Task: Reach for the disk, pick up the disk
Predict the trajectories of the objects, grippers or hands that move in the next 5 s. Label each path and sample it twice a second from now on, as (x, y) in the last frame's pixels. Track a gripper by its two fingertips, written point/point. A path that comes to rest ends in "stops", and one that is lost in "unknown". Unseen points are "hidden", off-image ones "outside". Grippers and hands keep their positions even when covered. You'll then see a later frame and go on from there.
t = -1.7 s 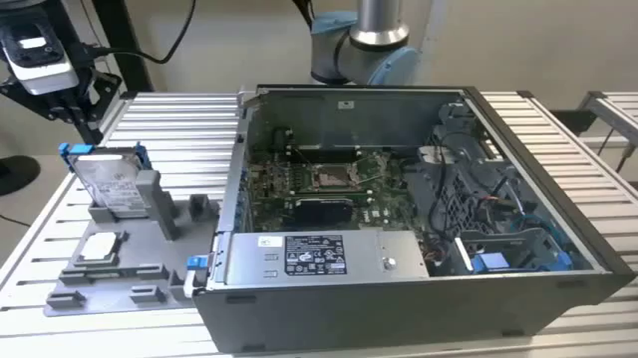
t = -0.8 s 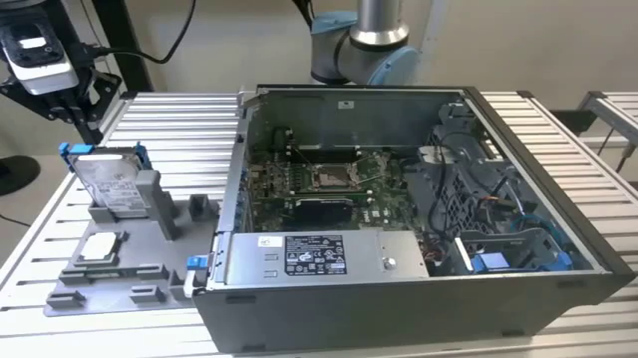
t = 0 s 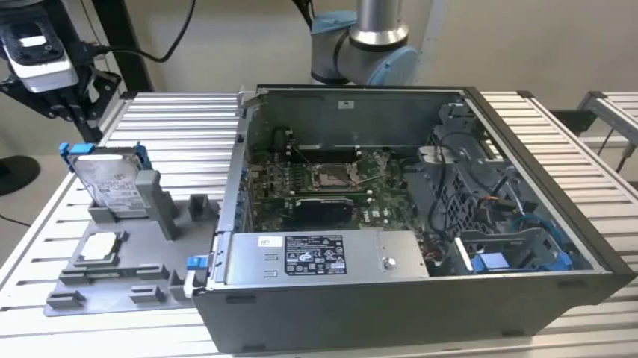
gripper: (100, 141)/(100, 141) (92, 139)/(92, 139) (79, 138)/(79, 138) (75, 136)/(75, 136) stops

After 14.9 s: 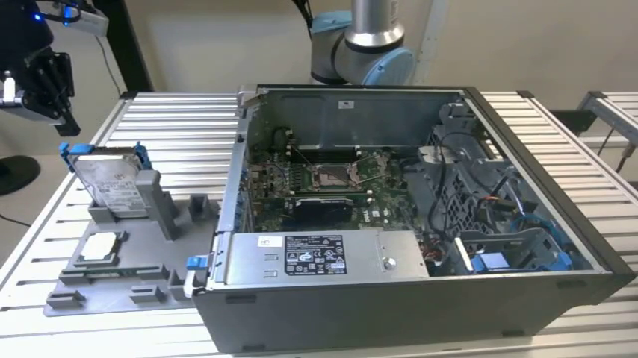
gripper: (73, 136)/(73, 136) (73, 136)/(73, 136) (78, 109)/(58, 150) (78, 110)/(58, 150) (78, 110)/(58, 150) (78, 110)/(57, 150) (79, 111)/(58, 151) (81, 115)/(60, 155) (84, 120)/(63, 160) (87, 124)/(65, 165) (89, 128)/(68, 168)

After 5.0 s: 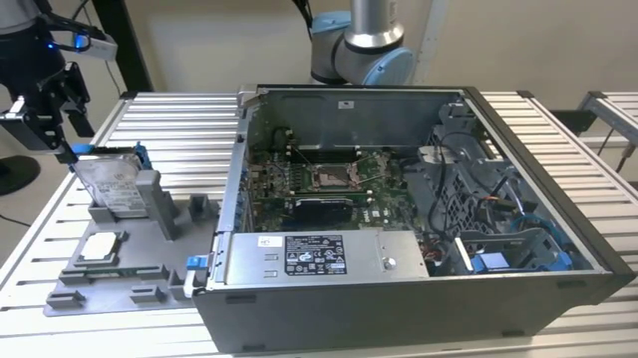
gripper: (89, 128)/(68, 168) (92, 130)/(71, 171) (94, 134)/(73, 175) (96, 138)/(75, 178) (98, 142)/(78, 183) (100, 146)/(80, 187) (103, 150)/(83, 191) (104, 153)/(85, 194) (105, 153)/(85, 194) (105, 153)/(85, 194) (99, 179)/(99, 179)

